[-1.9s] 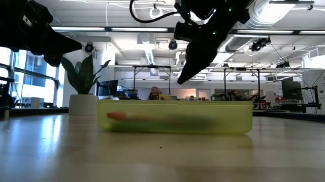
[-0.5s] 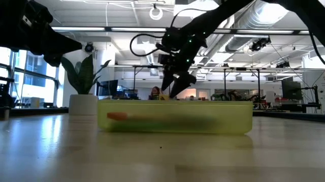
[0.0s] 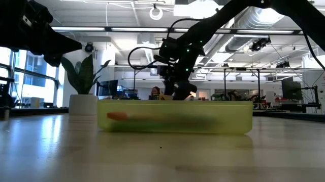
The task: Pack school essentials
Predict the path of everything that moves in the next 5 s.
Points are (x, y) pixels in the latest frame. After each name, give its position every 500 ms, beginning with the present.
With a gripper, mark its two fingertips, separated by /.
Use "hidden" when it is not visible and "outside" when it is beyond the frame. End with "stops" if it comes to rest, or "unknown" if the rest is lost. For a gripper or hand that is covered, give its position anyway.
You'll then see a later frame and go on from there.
yellow Crayola crayon box: (170, 105) (169, 106) (170, 104) (172, 92) (170, 81) (164, 77) (158, 75) (159, 84) (162, 87) (162, 89) (162, 92)
robot's right gripper: (172, 108)/(165, 102) (171, 107)/(167, 103) (172, 106)/(171, 105) (177, 90)/(176, 92) (180, 75)/(179, 80) (177, 65)/(176, 71) (169, 68)/(169, 75) (170, 81)/(171, 88) (172, 80)/(173, 87) (172, 80)/(173, 87) (170, 76)/(172, 93)

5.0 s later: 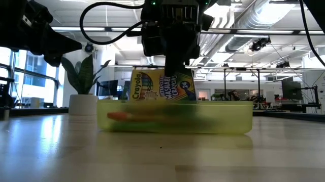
yellow Crayola crayon box: (162, 93) (163, 100) (164, 106) stops
robot's left gripper: (80, 39)/(80, 39) (80, 39)/(80, 39) (80, 39)/(80, 39) (80, 39)/(80, 39) (80, 39)/(80, 39) (80, 39)/(80, 39) (80, 39)/(80, 39) (82, 34)/(82, 34) (85, 16)/(85, 16) (96, 11)/(96, 10) (100, 36)/(100, 36)
robot's right gripper: (170, 76)/(172, 93) (174, 70)/(177, 93) (179, 58)/(178, 75) (179, 45)/(178, 56) (194, 59)/(199, 65) (206, 80)/(215, 83) (204, 80)/(214, 87) (204, 81)/(214, 87) (208, 84)/(211, 86) (210, 91)/(210, 91) (209, 107)/(209, 107)

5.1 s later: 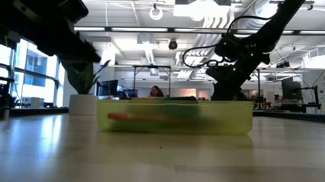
robot's left gripper: (100, 49)/(99, 48) (80, 74)/(79, 73) (97, 101)/(96, 101) (122, 111)/(121, 111) (127, 109)/(126, 109) (133, 106)/(133, 106) (134, 105)/(134, 105) stops
robot's right gripper: (210, 108)/(210, 108) (210, 108)/(210, 108) (209, 107)/(209, 107) (198, 102)/(198, 102) (187, 110)/(187, 110) (179, 114)/(179, 114) (181, 114)/(181, 114) (180, 113)/(180, 113) (180, 108)/(180, 108) (181, 101)/(181, 101) (186, 97)/(186, 97)

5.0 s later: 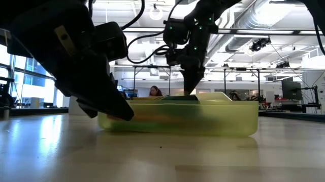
yellow Crayola crayon box: (165, 105) (166, 105) (166, 105) (168, 105) (170, 105) (177, 106) (183, 107) stops
translucent green pencil case: (179, 115) (181, 111) (182, 106) (184, 102) (187, 98) (192, 97) (197, 97) (197, 104) (197, 110) (197, 114) (197, 114)
pencil with orange eraser cap: (161, 120) (162, 120) (163, 120) (164, 120) (167, 119) (176, 118) (185, 118) stops
robot's left gripper: (136, 105)/(136, 105) (140, 105)/(140, 104) (142, 104)/(142, 104) (144, 104)/(144, 103) (147, 101)/(148, 101) (150, 104)/(150, 103) (144, 111)/(144, 110) (143, 112)/(143, 112) (147, 112)/(147, 112) stops
robot's right gripper: (186, 97)/(186, 97) (185, 87)/(185, 87) (187, 76)/(187, 76) (188, 69)/(188, 69) (190, 61)/(190, 61) (195, 49)/(195, 49) (195, 42)/(195, 42) (199, 63)/(199, 63) (218, 93)/(218, 93) (226, 106)/(227, 107) (223, 109)/(227, 109)

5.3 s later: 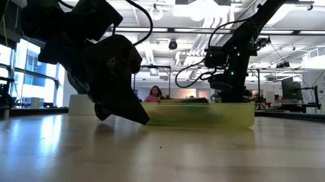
yellow Crayola crayon box: (183, 107) (192, 106) (201, 106) (206, 105) (206, 105) (206, 105) (203, 104) (199, 103) (196, 103) stops
translucent green pencil case: (197, 114) (207, 113) (217, 113) (222, 111) (219, 108) (216, 105) (211, 101) (206, 96) stops
pencil with orange eraser cap: (185, 118) (195, 118) (205, 119) (211, 119) (210, 119) (210, 119) (207, 119) (201, 119) stops
robot's left gripper: (148, 112)/(148, 112) (148, 112)/(148, 112) (149, 112)/(149, 111) (147, 116)/(147, 115) (146, 115)/(146, 114) (143, 107)/(143, 107) (153, 96)/(153, 96) (160, 85)/(160, 85) (163, 79)/(163, 78) stops
robot's right gripper: (226, 116)/(229, 116) (227, 117)/(227, 117) (221, 105)/(222, 105) (220, 95)/(220, 95) (219, 90)/(219, 90) (218, 81)/(218, 81) (217, 71)/(217, 71) (216, 58)/(216, 58) (216, 64)/(216, 64) (213, 66)/(217, 65) (213, 55)/(218, 58)

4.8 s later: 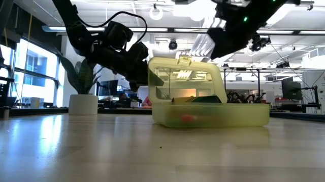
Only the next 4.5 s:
yellow Crayola crayon box: (197, 105) (197, 105) (196, 105) (194, 105) (193, 105) (187, 106) (186, 107) (186, 107) (185, 107) (194, 107)
translucent green pencil case: (204, 97) (204, 97) (203, 96) (200, 93) (200, 97) (196, 107) (196, 110) (196, 110) (194, 111) (200, 111)
pencil with orange eraser cap: (201, 118) (201, 118) (200, 118) (198, 117) (196, 117) (192, 116) (192, 116) (192, 116) (190, 115) (188, 116)
robot's left gripper: (163, 78)/(163, 78) (163, 78)/(163, 78) (163, 78)/(163, 78) (168, 71)/(168, 71) (174, 66)/(174, 66) (171, 82)/(171, 82) (170, 92)/(170, 92) (169, 93)/(169, 93) (167, 96)/(167, 96) (165, 97)/(165, 97)
robot's right gripper: (212, 59)/(218, 58) (230, 68)/(233, 73) (248, 115)/(251, 117) (217, 123)/(223, 124) (212, 119)/(219, 121) (211, 119)/(218, 121) (213, 104)/(220, 108) (211, 81)/(217, 83) (213, 105)/(220, 105) (210, 100)/(219, 103)

